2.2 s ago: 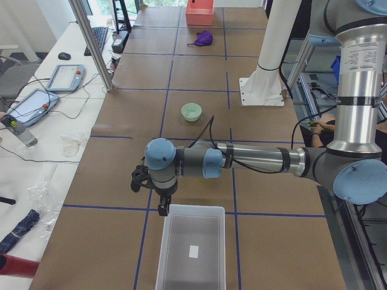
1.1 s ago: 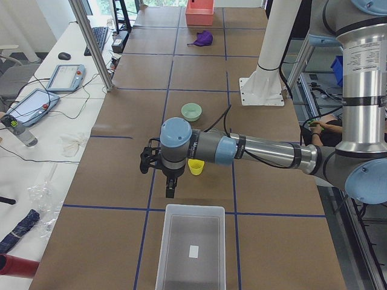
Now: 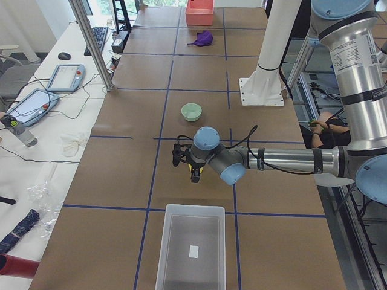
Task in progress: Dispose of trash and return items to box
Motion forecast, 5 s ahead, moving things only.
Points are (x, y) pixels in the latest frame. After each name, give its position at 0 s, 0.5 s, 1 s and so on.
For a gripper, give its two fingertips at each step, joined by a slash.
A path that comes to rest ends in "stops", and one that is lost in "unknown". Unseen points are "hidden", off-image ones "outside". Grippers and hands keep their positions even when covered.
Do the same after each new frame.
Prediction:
yellow cup: (196, 166) (196, 166) (196, 166) (196, 164) (196, 158) (196, 151) (187, 150) (177, 153) (170, 156) (164, 159) (158, 162)
robot's left gripper: (193, 178)/(194, 160) (196, 178)/(195, 160) (196, 179)/(196, 163) (197, 175)/(197, 169) (197, 168)/(197, 167) (197, 157)/(197, 156) (188, 154)/(188, 154) (173, 159)/(173, 158) (169, 162)/(169, 161) (158, 162)/(158, 161) (153, 167)/(154, 166)
robot's right gripper: (193, 2)/outside (193, 2)/outside (193, 2)/outside (193, 2)/outside (193, 2)/outside (192, 1)/outside (194, 6)/(194, 3) (192, 10)/(194, 7) (197, 19)/(199, 14) (202, 26)/(205, 22) (204, 36)/(207, 31)

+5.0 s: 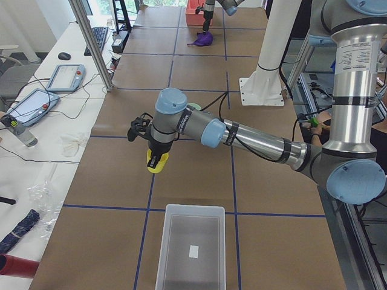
yellow cup: (157, 162) (154, 162) (152, 163) (150, 171) (154, 188) (165, 205) (178, 215) (190, 222) (198, 222) stops
purple cloth: (202, 39) (203, 39) (204, 39) (205, 39) (205, 38) (203, 34) (199, 24) (198, 12) (199, 6) (198, 3) (198, 3)
robot's left gripper: (153, 167)/(154, 166) (149, 169)/(150, 168) (147, 168)/(148, 168) (146, 175)/(147, 175) (146, 190)/(146, 190) (163, 213)/(164, 212) (179, 224)/(179, 223) (187, 229)/(187, 228) (198, 227)/(198, 227) (200, 223)/(200, 222) (199, 226)/(200, 225)
robot's right gripper: (205, 36)/(207, 32) (208, 38)/(210, 34) (209, 38)/(210, 35) (210, 38)/(210, 37) (209, 34)/(210, 34) (207, 30)/(207, 30) (202, 20)/(203, 20) (200, 6)/(200, 6) outside outside outside

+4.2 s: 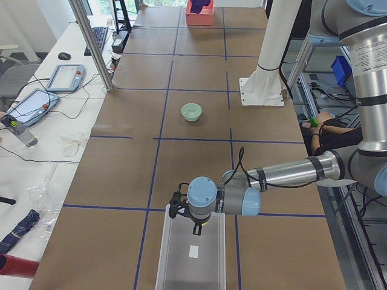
purple cloth: (199, 4) (198, 3) (197, 2) (196, 2) (196, 1) (196, 1) (198, 2) (200, 5) (200, 7) (200, 10) (200, 12)
robot's left gripper: (199, 224)/(199, 223) (200, 225)/(201, 224) (197, 227)/(198, 225) (186, 224)/(191, 208) (164, 204)/(173, 183) (159, 163)/(165, 145) (166, 138)/(169, 122) (176, 129)/(177, 113) (183, 125)/(184, 110) (189, 119)/(188, 105) (190, 122)/(189, 109)
robot's right gripper: outside outside outside outside outside outside outside outside outside outside (191, 0)/outside

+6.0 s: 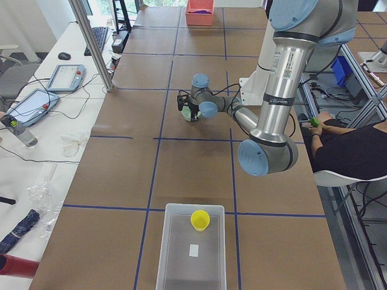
pale green bowl: (191, 112) (186, 115) (181, 118) (174, 129) (165, 163) (172, 196) (179, 230) (184, 259) (183, 267) (183, 274) (183, 274)
robot's left gripper: (192, 122)/(192, 119) (193, 113)/(193, 113) (181, 115)/(181, 115) (172, 136)/(172, 136) (159, 176)/(159, 175) (158, 230)/(158, 229) (171, 261)/(171, 261) (180, 271)/(180, 270) (174, 277)/(179, 257) (161, 252)/(169, 228) (156, 217)/(161, 194)

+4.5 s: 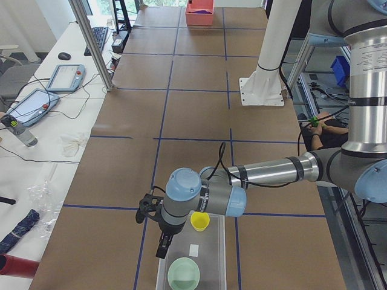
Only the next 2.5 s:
robot's left gripper: (161, 254)/(170, 229) (156, 218)/(161, 194) (158, 205)/(163, 184) (159, 205)/(163, 184) (163, 209)/(166, 188) (165, 210)/(168, 189)

